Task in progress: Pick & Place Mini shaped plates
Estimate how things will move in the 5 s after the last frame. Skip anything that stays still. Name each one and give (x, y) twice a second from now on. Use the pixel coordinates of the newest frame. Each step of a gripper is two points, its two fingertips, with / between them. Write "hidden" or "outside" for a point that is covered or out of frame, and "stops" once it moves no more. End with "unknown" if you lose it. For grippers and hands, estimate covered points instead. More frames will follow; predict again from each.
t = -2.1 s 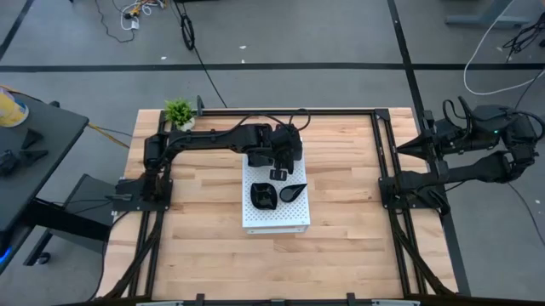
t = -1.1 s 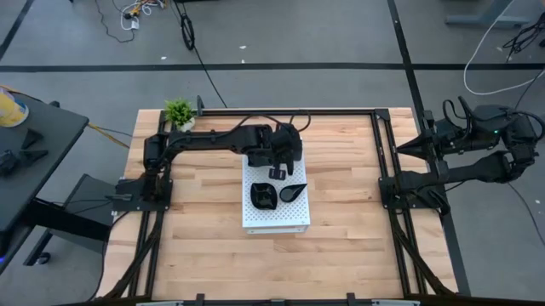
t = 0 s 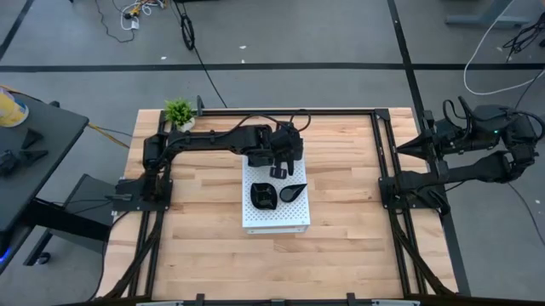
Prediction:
robot's left gripper: (293, 150)/(293, 151) (292, 149)/(291, 154) (290, 141)/(290, 147) (289, 134)/(288, 138) (293, 144)/(293, 144) (289, 147)/(289, 147) (268, 153)/(268, 153) (249, 162)/(249, 162) (233, 174)/(233, 174) (221, 189)/(221, 189) (217, 190)/(217, 190)

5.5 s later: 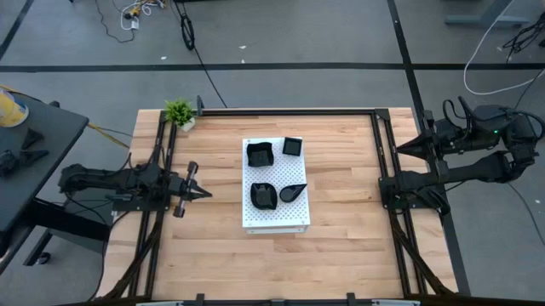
robot's right gripper: (396, 152)/(396, 150) (396, 152)/(396, 150) (396, 152)/(396, 150) (396, 152)/(396, 150) (396, 152)/(396, 150) (393, 152)/(393, 150) (372, 155)/(372, 153) (357, 170)/(356, 168) (343, 174)/(343, 172) (339, 178)/(339, 177) (338, 177)/(337, 176)

